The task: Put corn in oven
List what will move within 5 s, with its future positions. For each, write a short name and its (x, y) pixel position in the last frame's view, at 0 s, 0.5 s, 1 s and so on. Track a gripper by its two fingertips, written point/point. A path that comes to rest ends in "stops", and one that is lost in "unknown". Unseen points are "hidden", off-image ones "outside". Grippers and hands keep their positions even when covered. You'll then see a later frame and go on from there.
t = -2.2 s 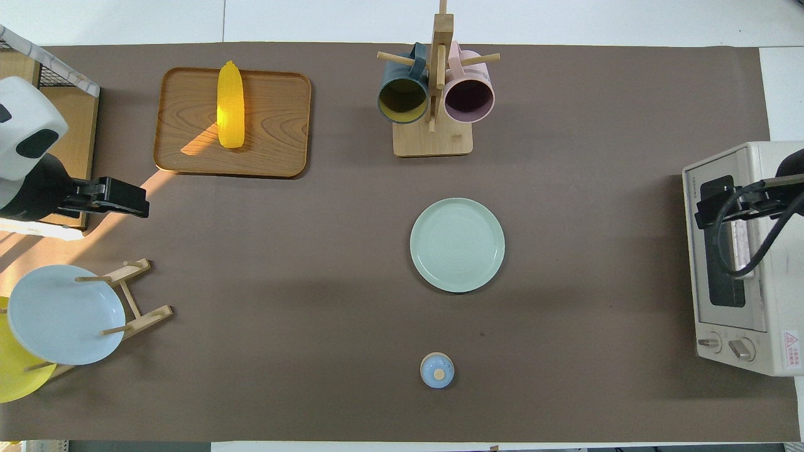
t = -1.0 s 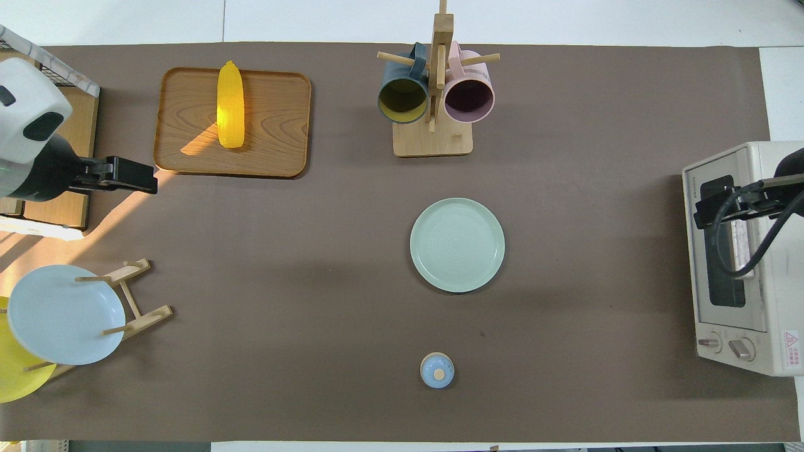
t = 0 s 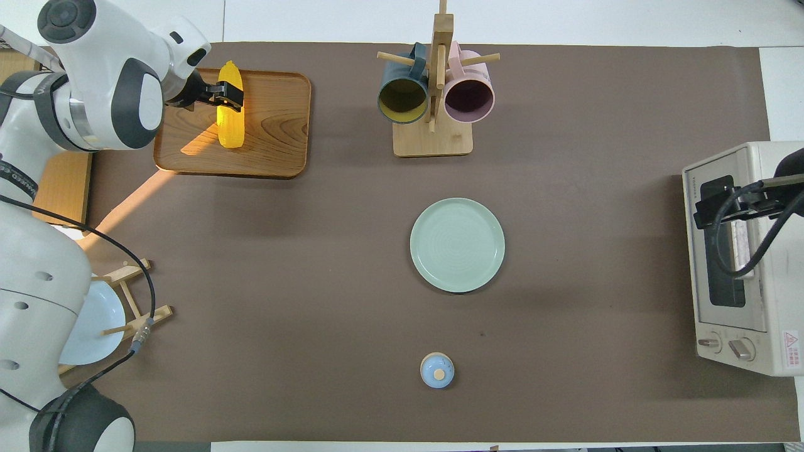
yellow corn cob: (230, 104) (229, 104) (227, 104) (225, 104) (241, 127) (350, 204) (409, 223) (458, 233) (459, 243) stops
robot's left gripper: (234, 104)/(191, 104) (241, 104)/(199, 102) (235, 105)/(211, 103) (235, 104)/(211, 103) (239, 114)/(210, 115) (364, 202)/(333, 205) (452, 245)/(423, 246) (470, 231)/(443, 233) (472, 230)/(437, 233) (458, 216)/(411, 221) (316, 156)/(263, 162)
robot's right gripper: (769, 210)/(702, 220) (769, 210)/(701, 220) (769, 210)/(701, 220) (766, 210)/(698, 220) (765, 210)/(697, 220) (765, 210)/(697, 220) (757, 215)/(699, 224) (731, 228)/(725, 228) (736, 245)/(735, 245) (746, 247)/(745, 247) (744, 247)/(744, 247)

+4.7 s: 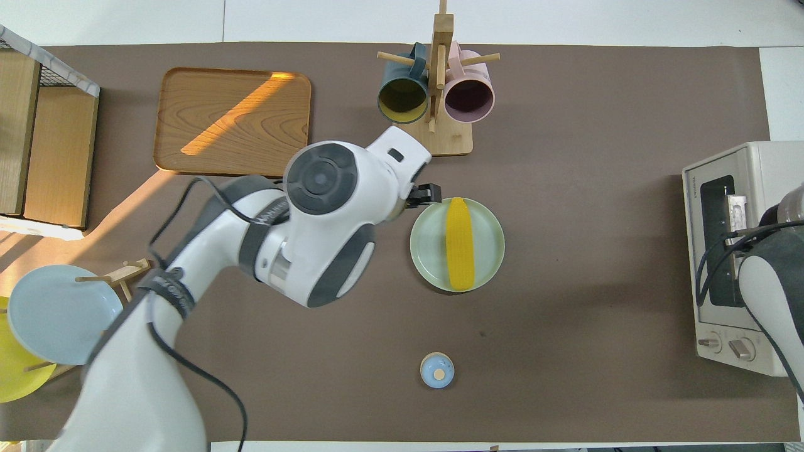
yellow corn cob: (459, 245) (459, 245) (459, 245) (459, 245) (459, 245) (459, 245) (459, 245) (459, 245) (466, 247) (513, 240) (590, 235)
pale green plate: (457, 245) (457, 245) (457, 245) (457, 245) (457, 245) (457, 245) (457, 245) (457, 245) (463, 246) (507, 240) (582, 235)
toaster oven door with window: (724, 239) (720, 239) (696, 241) (665, 245) (653, 246) stops
robot's left gripper: (425, 196)/(376, 203) (270, 148)/(216, 153) (141, 178)/(77, 178) (126, 216)/(59, 215) (134, 201)/(68, 200) (137, 194)/(71, 193) (129, 192)/(62, 192) stops
robot's right gripper: (745, 247)/(745, 247) (739, 247)/(738, 247) (680, 248)/(679, 248) (610, 250)/(609, 250) (600, 248)/(600, 248) (518, 231)/(483, 229) (441, 243)/(395, 241) (426, 251)/(402, 250) (417, 250)/(416, 250) (450, 234)/(448, 234) (529, 232)/(528, 232)

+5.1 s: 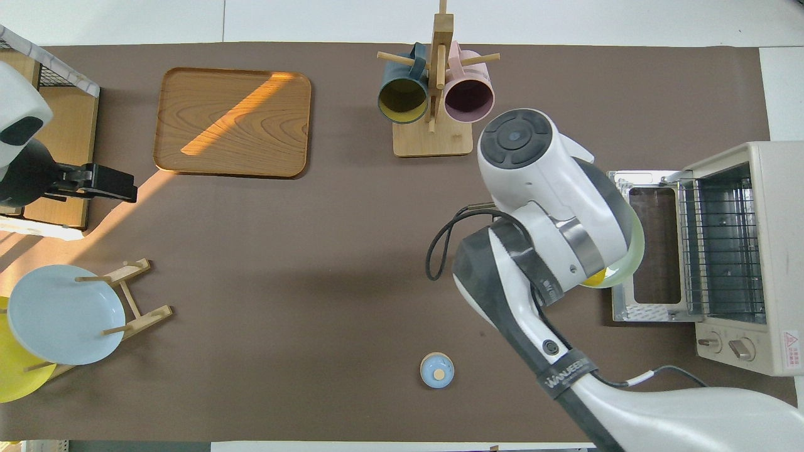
yellow corn cob: (602, 236) (685, 237) (739, 242) hidden hidden hidden (719, 244) (721, 243) (727, 242) hidden hidden
pale green plate: (593, 236) (677, 236) (732, 241) hidden hidden (719, 245) (714, 245) (715, 245) (721, 244) hidden hidden
toaster oven door with window: (653, 246) (653, 246) (653, 246) (653, 246) (653, 246) (653, 246) (653, 246) (654, 246) (663, 244) (710, 240) (724, 239)
robot's right gripper: (539, 232)/(538, 232) (624, 228)/(623, 228) (672, 237)/(670, 237) (676, 244)/(674, 244) (689, 241)/(662, 243) (627, 223)/(626, 223) (584, 242)/(584, 242) (603, 247)/(603, 247) (628, 241)/(627, 241) (748, 232)/(748, 232) (756, 224)/(723, 232)

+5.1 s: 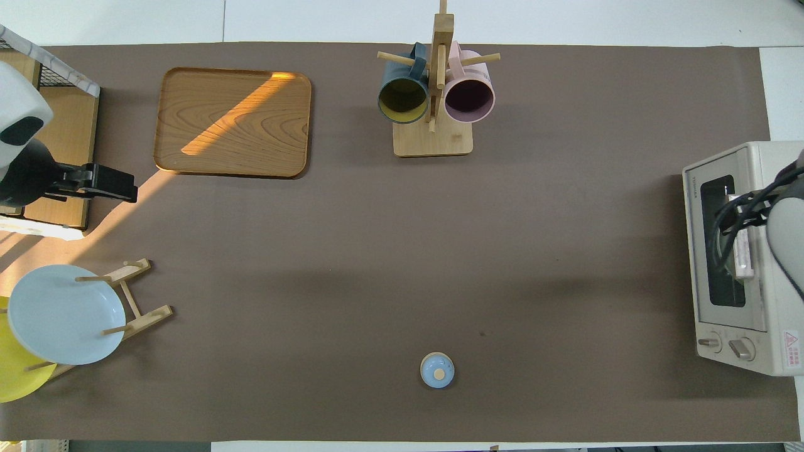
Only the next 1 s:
robot's right gripper: (777, 218)/(727, 227) outside/(740, 233) outside/(736, 230)

